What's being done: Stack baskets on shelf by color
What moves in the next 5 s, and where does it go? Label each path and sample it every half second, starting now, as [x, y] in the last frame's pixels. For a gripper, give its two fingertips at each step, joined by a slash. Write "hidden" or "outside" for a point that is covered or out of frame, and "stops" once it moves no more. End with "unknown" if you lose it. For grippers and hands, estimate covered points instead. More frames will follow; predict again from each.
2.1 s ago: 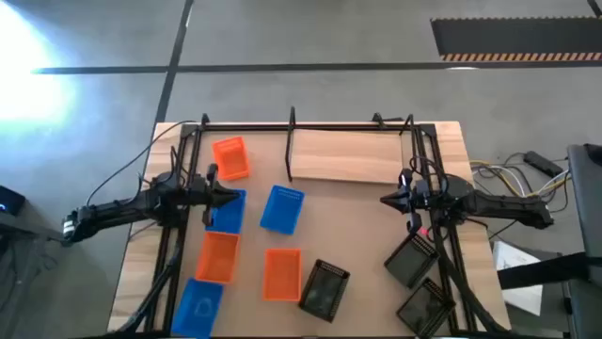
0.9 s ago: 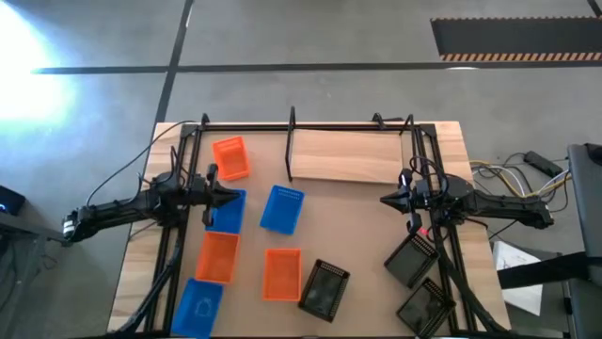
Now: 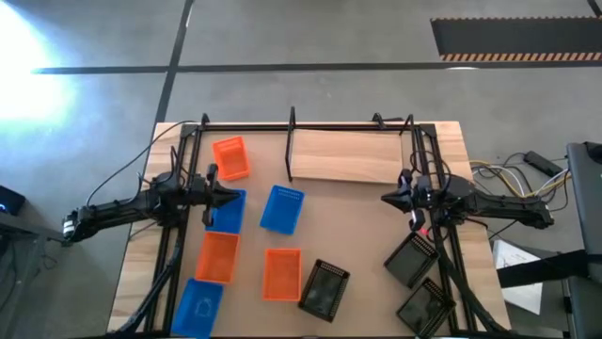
black plastic basket: [324, 290] [324, 290] [324, 290] [324, 290] [324, 287] [322, 253] [316, 181] [313, 150] stops
robot's right gripper: [379, 199]/[379, 199] [377, 209]/[377, 209] [362, 254]/[361, 245] [335, 333]/[332, 314] [316, 323]/[317, 307] [326, 286]/[325, 285] [317, 202]/[317, 202] [312, 168]/[312, 168] [306, 170]/[306, 170] [309, 168]/[309, 163] [313, 163]/[313, 163]

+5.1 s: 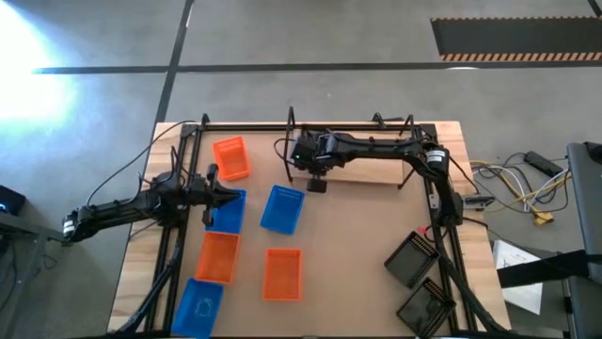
blue plastic basket: [282, 209] [282, 209] [282, 209] [282, 209] [282, 209] [282, 209] [308, 197] [333, 184] [354, 172] [354, 162] [354, 153]
robot's right gripper: [314, 164]/[314, 163] [315, 164]/[315, 164] [314, 168]/[314, 167] [313, 167]/[314, 159] [291, 214]/[292, 204] [274, 234]/[276, 223] [279, 226]/[279, 225] [319, 234]/[319, 234] [353, 188]/[353, 188] [353, 172]/[353, 172] [353, 168]/[353, 167]

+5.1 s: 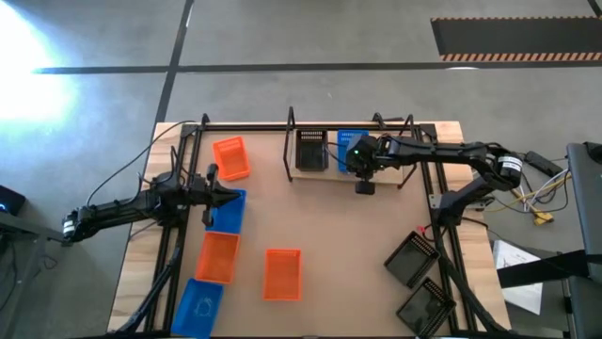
orange plastic basket: [282, 274] [282, 274] [282, 274] [282, 274] [282, 274] [307, 249] [346, 211] [380, 169] [389, 146] [387, 151] [387, 152]
robot's right gripper: [353, 168]/[353, 166] [343, 166]/[344, 160] [311, 239]/[310, 234] [289, 297]/[287, 286] [282, 303]/[281, 292] [295, 277]/[295, 277] [345, 243]/[345, 243] [381, 186]/[381, 186] [384, 165]/[384, 165] stops

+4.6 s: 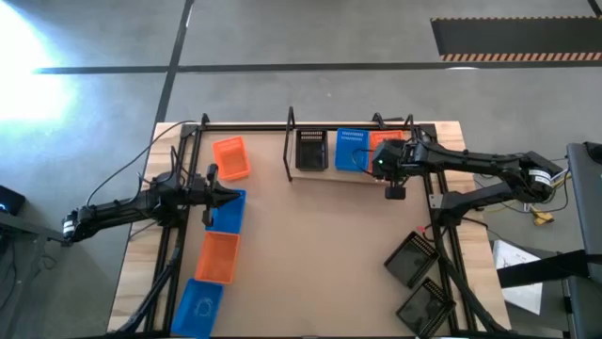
robot's right gripper: [384, 169]/[384, 169] [386, 166]/[386, 166] [386, 167]/[386, 163] [379, 163]/[380, 160] [378, 165]/[379, 163] [381, 171]/[381, 168] [383, 168]/[383, 166] [384, 168]/[384, 168] [386, 169]/[386, 169] [386, 167]/[387, 161] [359, 184]/[361, 178]

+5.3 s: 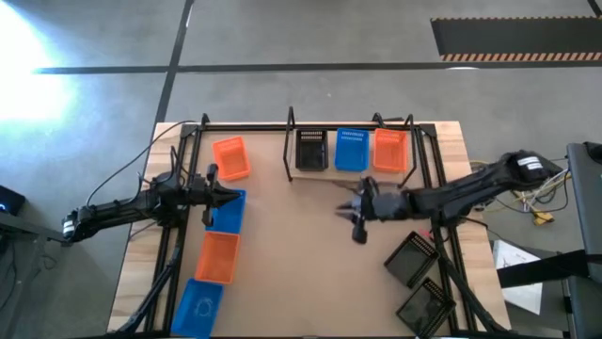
orange plastic basket: [230, 158] [230, 158] [230, 158] [230, 158] [230, 158] [230, 158] [230, 158] [230, 158] [230, 158] [230, 158] [240, 168]
robot's left gripper: [241, 195]/[241, 195] [241, 196]/[241, 196] [226, 182]/[226, 182] [255, 173]/[255, 173] [256, 184]/[256, 184] [242, 216]/[242, 216] [225, 243]/[225, 243] [236, 198]/[237, 201] [239, 172]/[243, 182] [241, 169]/[245, 177] [250, 171]/[251, 172]
robot's right gripper: [335, 211]/[335, 207] [331, 241]/[331, 239] [342, 243]/[342, 242] [344, 209]/[344, 208] [341, 210]/[342, 209] [342, 226]/[343, 225] [343, 228]/[343, 226] [341, 228]/[342, 227] [341, 228]/[342, 227] [347, 241]/[347, 240] [364, 255]/[365, 254]

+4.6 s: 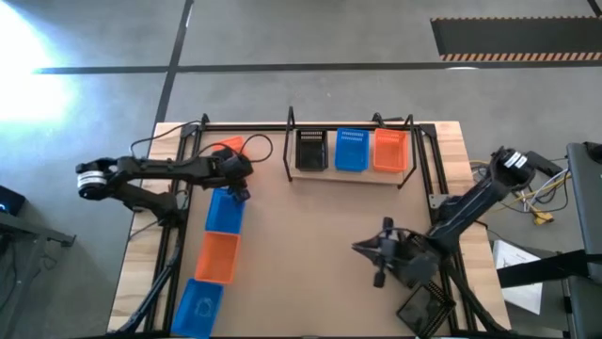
orange plastic basket: [230, 158] [242, 170] [253, 182] [286, 215] [320, 237] [335, 244] [337, 244] [337, 244] [337, 242] [349, 227] [370, 193]
robot's left gripper: [243, 169]/[246, 177] [252, 173]/[252, 173] [260, 188]/[260, 188] [290, 245]/[290, 245] [331, 268]/[331, 268] [342, 265]/[341, 269] [321, 250]/[318, 264] [301, 239]/[300, 252] [306, 244]/[305, 256] [316, 254]/[315, 266] [316, 254]/[315, 267]
robot's right gripper: [353, 246]/[353, 245] [365, 257]/[365, 255] [367, 262]/[367, 261] [367, 258]/[368, 257] [367, 259]/[367, 258] [365, 261]/[365, 260] [354, 264]/[354, 262] [329, 272]/[331, 262] [326, 268]/[329, 258] [328, 261]/[329, 259] [368, 213]/[368, 213]

